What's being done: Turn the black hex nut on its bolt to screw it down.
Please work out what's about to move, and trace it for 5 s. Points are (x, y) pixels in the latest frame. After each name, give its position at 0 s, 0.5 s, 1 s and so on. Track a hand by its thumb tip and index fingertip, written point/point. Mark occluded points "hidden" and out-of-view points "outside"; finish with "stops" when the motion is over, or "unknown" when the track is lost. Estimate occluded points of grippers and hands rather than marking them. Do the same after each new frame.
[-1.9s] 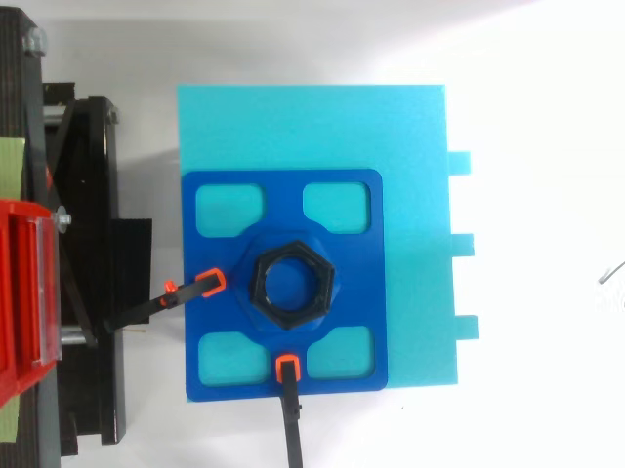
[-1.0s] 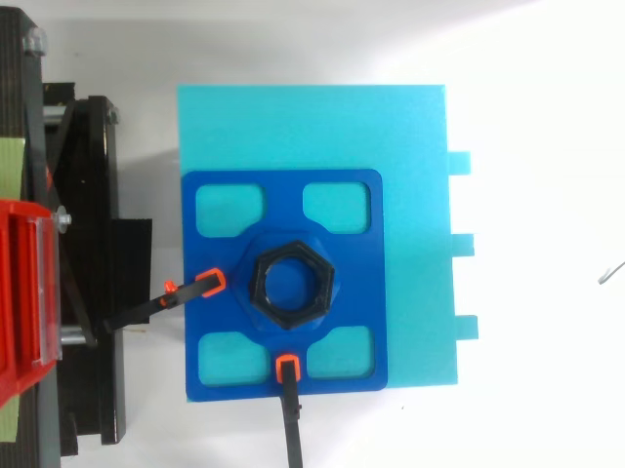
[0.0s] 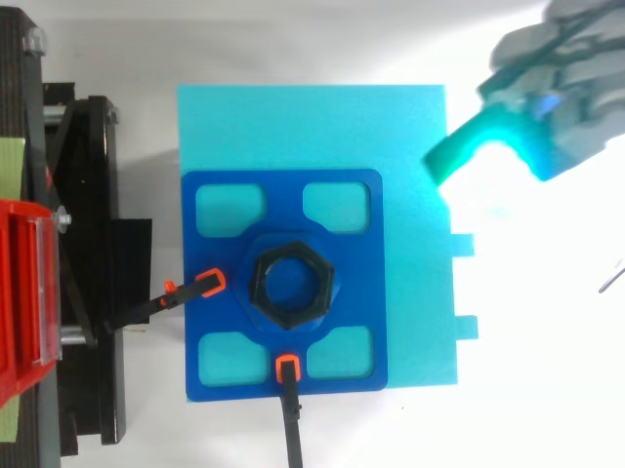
five-fingered robot hand: (623, 336)/(485, 185) (503, 375)/(340, 255) (434, 410)/(288, 298) (308, 453)/(178, 355) (292, 465)/(166, 423) (305, 466)/(179, 392) (292, 436)/(182, 353) (278, 404)/(185, 313) (264, 398)/(183, 295) (272, 440)/(189, 326) (285, 423)/(206, 312)

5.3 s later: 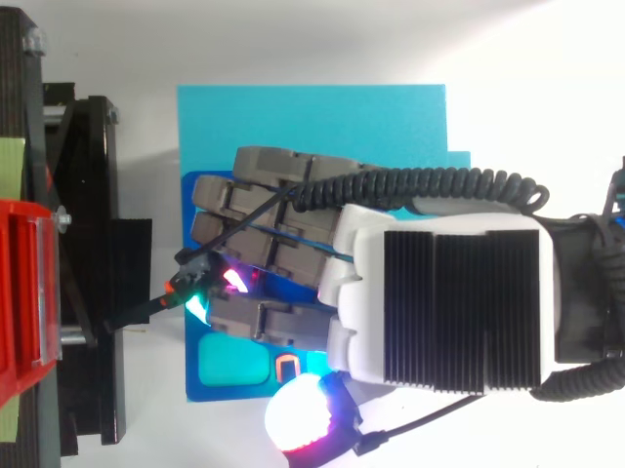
five-fingered robot hand: (292, 412)/(216, 303) (296, 421)/(224, 312) (300, 429)/(231, 321) (299, 415)/(231, 305) (296, 385)/(225, 273) (292, 355)/(220, 240) (284, 406)/(203, 297) (283, 447)/(209, 343) (288, 429)/(234, 327) (292, 376)/(237, 277) (299, 341)/(238, 241)

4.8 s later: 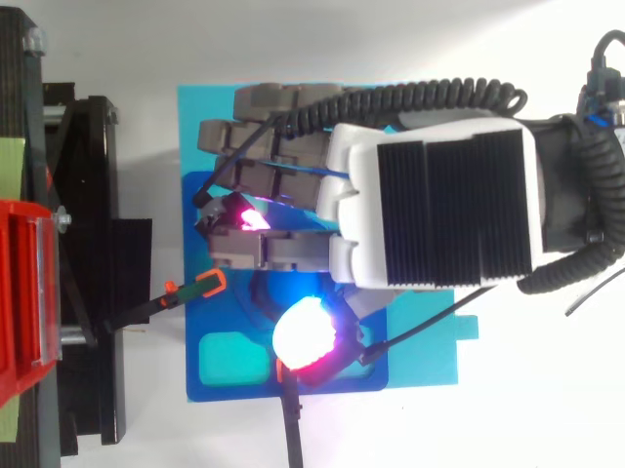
five-fingered robot hand: (300, 332)/(243, 236) (298, 354)/(230, 249) (286, 399)/(210, 296) (276, 419)/(199, 318) (282, 394)/(223, 294) (286, 395)/(228, 298) (299, 329)/(245, 238) (288, 377)/(233, 272) (276, 439)/(221, 320) (286, 447)/(232, 333) (295, 454)/(243, 347)

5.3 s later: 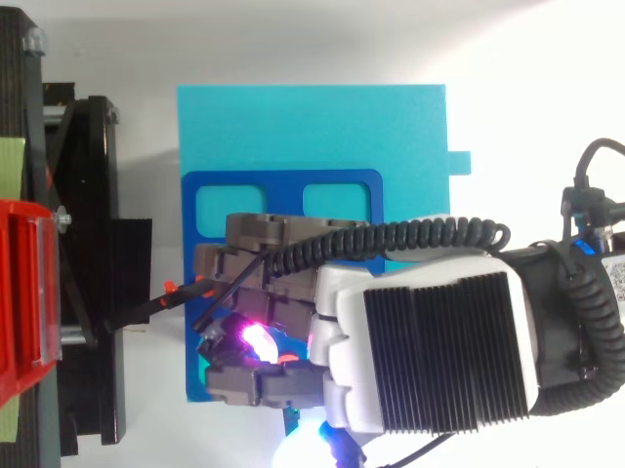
five-fingered robot hand: (301, 458)/(250, 355) (304, 433)/(246, 331) (309, 393)/(239, 293) (312, 351)/(238, 252) (305, 385)/(221, 283) (296, 456)/(197, 357) (297, 466)/(211, 384) (292, 463)/(229, 381) (284, 441)/(230, 343) (293, 388)/(239, 291) (299, 338)/(241, 241)

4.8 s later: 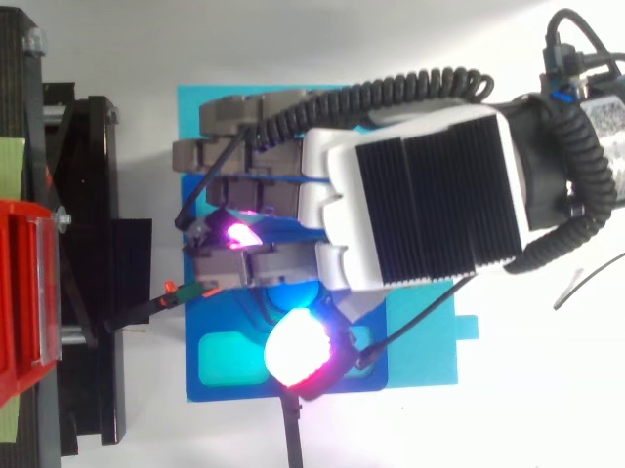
five-fingered robot hand: (293, 346)/(236, 251) (308, 326)/(248, 227) (298, 419)/(207, 321) (308, 458)/(211, 366) (312, 449)/(228, 357) (306, 433)/(233, 339) (300, 412)/(232, 317) (301, 356)/(232, 264) (308, 308)/(238, 218) (300, 386)/(210, 286) (303, 436)/(202, 343)

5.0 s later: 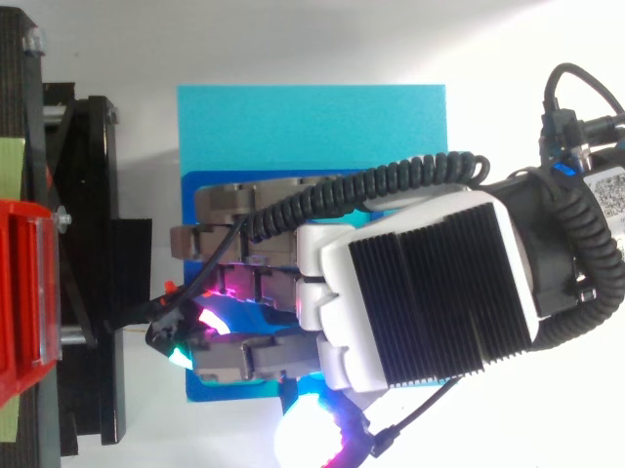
five-fingered robot hand: (303, 436)/(202, 343) (306, 435)/(221, 337) (304, 420)/(228, 323) (297, 380)/(225, 287) (293, 349)/(211, 247) (291, 347)/(201, 239) (301, 445)/(209, 342) (315, 463)/(228, 376) (317, 437)/(238, 343) (319, 402)/(240, 313) (322, 385)/(237, 300)

